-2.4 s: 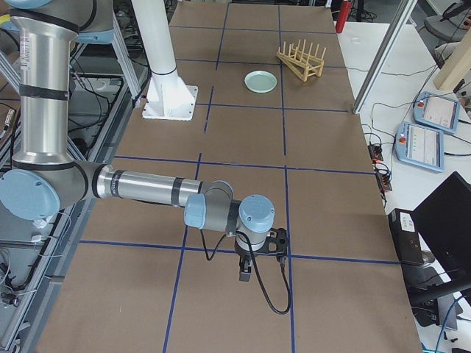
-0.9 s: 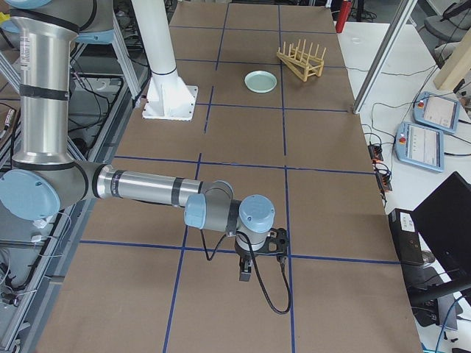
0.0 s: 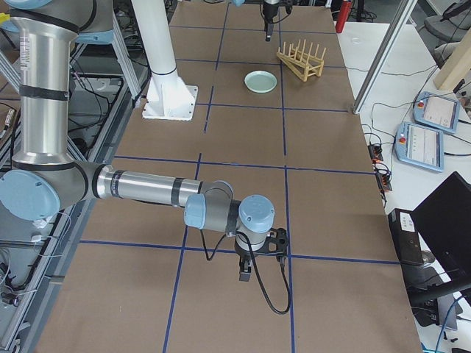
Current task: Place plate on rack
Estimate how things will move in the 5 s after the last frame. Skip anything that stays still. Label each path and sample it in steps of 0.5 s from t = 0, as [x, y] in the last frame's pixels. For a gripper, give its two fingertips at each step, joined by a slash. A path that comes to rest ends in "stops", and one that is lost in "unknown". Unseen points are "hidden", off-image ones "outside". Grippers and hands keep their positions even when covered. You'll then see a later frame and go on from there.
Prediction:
robot's left gripper: [265, 35]/[266, 44] [262, 60]/[264, 70] [262, 78]/[264, 89] [262, 85]/[264, 94] [261, 88]/[263, 96] [260, 89]/[262, 97] [260, 91]/[261, 96] [261, 93]/[261, 95] [260, 94]/[261, 95] [260, 93]/[260, 94] [256, 84]/[256, 84]

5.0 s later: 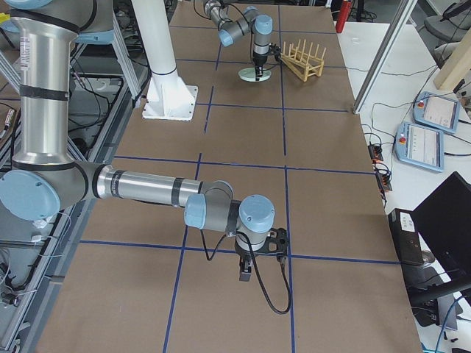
pale green plate: [255, 74] [261, 55] [266, 36] [270, 22] [272, 19] [275, 16] [283, 15] [294, 16] [306, 17] [313, 20] [316, 25]
robot's left gripper: [256, 83]/[256, 84] [260, 64]/[261, 65] [272, 37]/[272, 37] [272, 23]/[272, 24] [272, 15]/[272, 15] [273, 6]/[273, 6] [278, 6]/[278, 6] [293, 4]/[293, 4] [306, 6]/[306, 6] [314, 11]/[314, 10] [319, 15]/[319, 15]

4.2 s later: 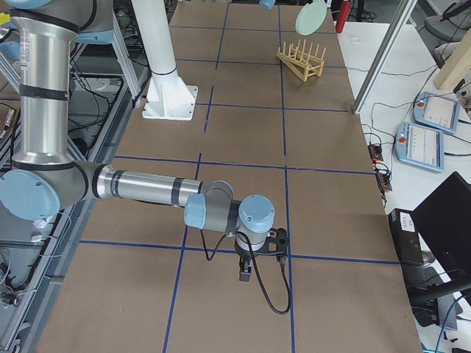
pale green plate: [311, 18] [314, 22] [317, 27] [318, 31] [317, 36] [316, 40] [315, 45] [314, 46] stops
robot's left gripper: [310, 8]/[310, 8] [317, 12]/[317, 12] [319, 18]/[319, 18] [318, 23]/[319, 23] [318, 27]/[318, 27] [316, 33]/[316, 33] [314, 38]/[315, 37] [314, 39]/[315, 39] [314, 40]/[315, 38] [312, 41]/[315, 34] [314, 37]/[317, 31]

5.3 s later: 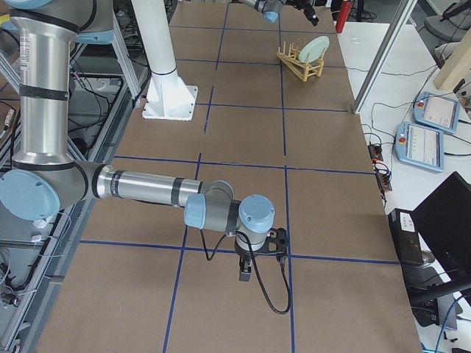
robot's left gripper: [314, 29]/[315, 26] [305, 15]/[303, 18] [289, 12]/[287, 18] [282, 8]/[282, 14] [277, 0]/[276, 7] [266, 2]/[265, 8] outside/[259, 5] outside stops

